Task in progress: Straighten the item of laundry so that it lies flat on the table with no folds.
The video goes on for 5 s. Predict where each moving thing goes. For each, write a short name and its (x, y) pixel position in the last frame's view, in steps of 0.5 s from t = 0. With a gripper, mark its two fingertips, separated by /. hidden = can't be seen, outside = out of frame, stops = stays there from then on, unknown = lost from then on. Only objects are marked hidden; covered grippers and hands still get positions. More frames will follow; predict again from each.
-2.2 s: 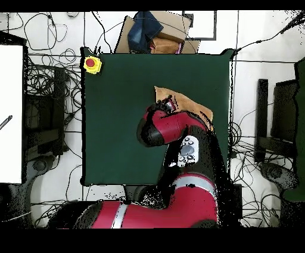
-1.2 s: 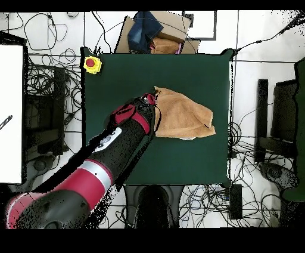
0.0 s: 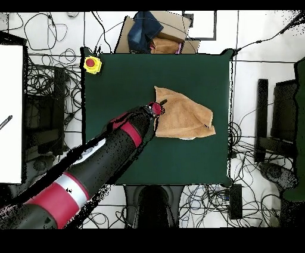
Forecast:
gripper: (160, 104)/(165, 101) (153, 109)/(158, 105) (156, 114)/(161, 111) (160, 118)/(165, 116) (160, 118)/(166, 117) (155, 121)/(160, 120) (153, 120)/(158, 119) (153, 119)/(157, 118) (153, 120)/(158, 119) (152, 119)/(157, 118) (152, 117)/(157, 117)

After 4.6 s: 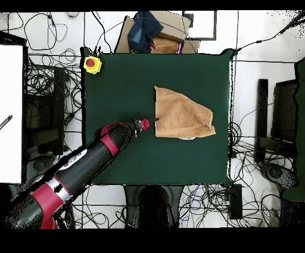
gripper: (152, 119)/(157, 118) (152, 117)/(157, 117) (154, 121)/(159, 120) (156, 127)/(161, 127) (155, 133)/(159, 132) (158, 135)/(162, 134) (160, 134)/(164, 134) (160, 133)/(164, 133) (156, 130)/(160, 130) stops

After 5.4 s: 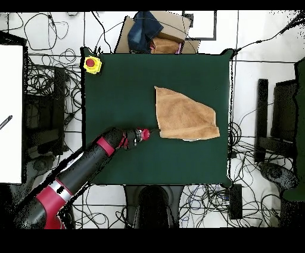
tan towel: (184, 117) (184, 117) (184, 117) (185, 117) (188, 117) (189, 117) (189, 117) (190, 117) (193, 118) stops
gripper: (155, 129)/(159, 129) (156, 131)/(160, 131) (157, 132)/(161, 132) (163, 136)/(167, 136) (169, 140)/(172, 140) (170, 136)/(173, 136) (170, 136)/(173, 136) (173, 135)/(176, 135) (181, 135)/(184, 135) (187, 137)/(187, 137) (187, 136)/(187, 136)

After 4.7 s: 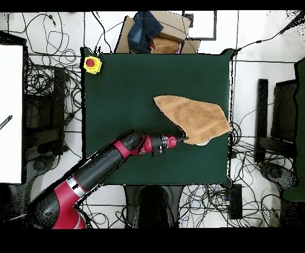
tan towel: (195, 119) (194, 118) (188, 120) (179, 125) (175, 129) (174, 130) (175, 130) (177, 129) (175, 129) (171, 131) (170, 132)
gripper: (187, 137)/(187, 137) (186, 136)/(186, 136) (174, 135)/(174, 135) (156, 139)/(156, 139) (149, 143)/(149, 143) (149, 144)/(149, 144) (154, 144)/(154, 144) (158, 141)/(158, 141) (155, 142)/(155, 142) (145, 144)/(145, 144) (140, 144)/(140, 144)

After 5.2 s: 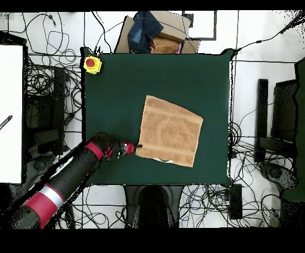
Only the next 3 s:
tan towel: (169, 132) (168, 133) (165, 136) (163, 138) (162, 138) (160, 141) (159, 143)
gripper: (140, 144)/(140, 144) (139, 146)/(139, 146) (135, 150)/(135, 150) (133, 151)/(133, 151) (133, 152)/(133, 152) (130, 158)/(130, 158) (130, 158)/(130, 158)

